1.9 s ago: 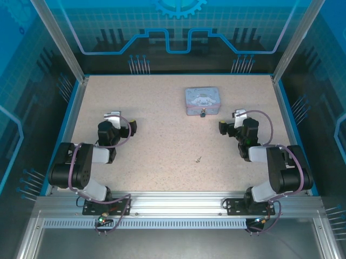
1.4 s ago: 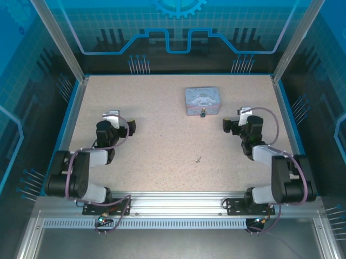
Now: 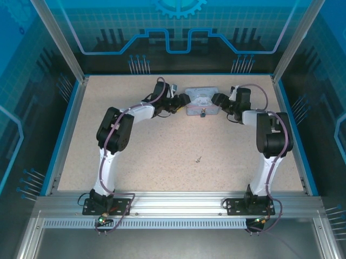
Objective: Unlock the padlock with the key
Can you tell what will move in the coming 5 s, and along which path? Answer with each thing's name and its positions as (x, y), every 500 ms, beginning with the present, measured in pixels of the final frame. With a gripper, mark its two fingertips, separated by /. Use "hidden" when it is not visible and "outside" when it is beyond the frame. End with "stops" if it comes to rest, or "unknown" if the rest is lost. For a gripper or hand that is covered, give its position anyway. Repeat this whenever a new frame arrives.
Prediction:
light blue cartoon tin box: (203, 101) (200, 102) (187, 110) (178, 118) stops
small metal padlock: (203, 114) (202, 115) (191, 123) (183, 131) stops
robot's left gripper: (183, 107)/(190, 102) (186, 107)/(190, 104) (174, 118)/(178, 115) (163, 131)/(170, 127) (143, 118)/(155, 112) (132, 116)/(145, 110) (129, 116)/(142, 111) (128, 116)/(142, 111) (128, 117)/(142, 111) (127, 118)/(142, 113) (131, 125)/(144, 121)
robot's right gripper: (213, 98)/(221, 103) (212, 100)/(218, 103) (198, 107)/(204, 109) (184, 117)/(194, 119) (197, 111)/(210, 114) (197, 153)/(208, 157) (193, 156)/(200, 159) (196, 159)/(201, 160) (196, 159)/(198, 160) (197, 159)/(197, 159) (196, 157)/(196, 157)

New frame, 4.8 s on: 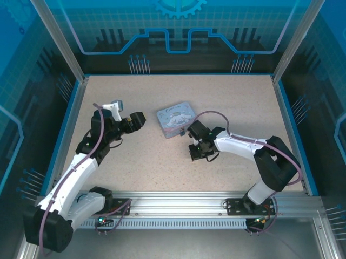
small keys on a ring: (195, 160) hidden (198, 161) (198, 161) (198, 161) (198, 161) (198, 162) (198, 162) (199, 162) (207, 164) (217, 163)
robot's left gripper: (130, 119)/(143, 115) (131, 126)/(144, 122) (132, 125)/(145, 121) stops
robot's right gripper: (195, 156)/(195, 156) (198, 160)/(199, 160) (200, 158)/(207, 156) (197, 160)/(203, 160) (190, 154)/(195, 153) (196, 157)/(201, 155) (196, 161)/(201, 160) (197, 162)/(202, 161) (198, 162)/(200, 162) (198, 162)/(198, 162) (201, 157)/(205, 156)

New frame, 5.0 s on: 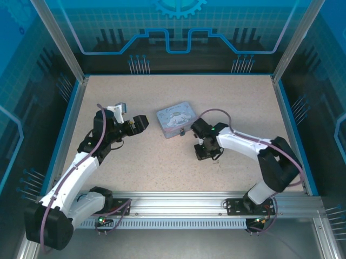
small keys on a ring: (217, 163) (217, 163) (217, 163) (206, 148) (200, 132) (197, 132) (196, 132) (194, 132) (191, 126) (192, 131) (191, 131)
robot's left gripper: (133, 123)/(147, 119) (133, 123)/(147, 119) (133, 123)/(147, 119) (138, 120)/(150, 117) (174, 128)/(181, 127) (190, 129)/(196, 129) (194, 130)/(197, 130) (195, 130)/(195, 130) (191, 122)/(191, 122) (191, 127)/(191, 127) (191, 127)/(191, 127)
robot's right gripper: (201, 157)/(205, 156) (217, 159)/(222, 158) (218, 162)/(218, 162) (208, 146)/(208, 146) (202, 131)/(202, 131) (198, 132)/(198, 132) (198, 131)/(198, 131) (197, 131)/(200, 133) (199, 134)/(205, 130) (192, 134)/(194, 129) (191, 132)/(191, 130)

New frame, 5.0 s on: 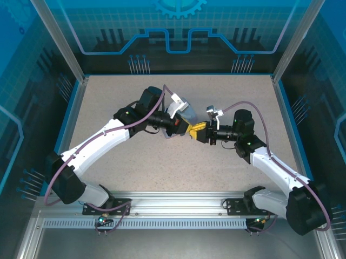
light blue cartoon tin box: (176, 120) (176, 120) (176, 120) (176, 120) (177, 120) (178, 123) (179, 128) (180, 130) (181, 130) (181, 128) (182, 127)
small metal padlock: (182, 133) (182, 133) (182, 133) (182, 133) (183, 133) (183, 136) (182, 142) (182, 145) (183, 144) stops
small keys on a ring: (191, 131) (194, 131) (196, 131) (194, 127) (181, 117) (175, 116) (176, 121) (179, 123) stops
robot's left gripper: (191, 127)/(191, 127) (191, 127)/(191, 127) (175, 114)/(184, 121) (169, 142)/(181, 143) (173, 140)/(184, 137) (166, 138)/(179, 135) (163, 139)/(175, 136) (171, 148)/(183, 147) (175, 150)/(187, 149) (176, 147)/(188, 146) (181, 143)/(193, 142)
robot's right gripper: (191, 132)/(191, 130) (191, 132)/(191, 132) (196, 132)/(196, 132) (197, 131)/(197, 131) (186, 115)/(186, 115) (175, 113)/(175, 113) (180, 122)/(180, 122) (180, 123)/(180, 123) (184, 122)/(184, 122) stops

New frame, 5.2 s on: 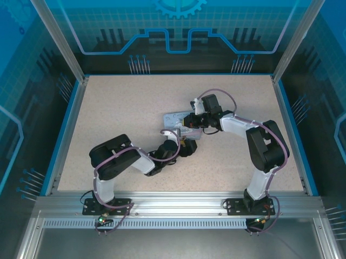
small metal padlock: (184, 141) (185, 141) (185, 140) (187, 138) (187, 138) (187, 138) (188, 136) (189, 134) stops
small keys on a ring: (181, 122) (180, 122) (180, 122) (180, 122) (180, 122) (180, 122) (185, 129) (192, 140) (196, 144) (195, 140) (195, 139)
robot's left gripper: (184, 142)/(195, 142) (185, 143)/(194, 142) (187, 141)/(194, 140) (188, 140)/(194, 139) (189, 141)/(193, 140) (190, 140)/(190, 140) (188, 137)/(188, 137) (188, 135)/(189, 135) stops
robot's right gripper: (183, 123)/(183, 123) (183, 124)/(183, 124) (183, 124)/(183, 124) (183, 124)/(183, 124) (183, 124)/(183, 124) (183, 123)/(183, 123) (196, 116)/(196, 116) (201, 147)/(201, 147) (198, 144)/(198, 144) (198, 140)/(198, 140) (197, 139)/(197, 139)

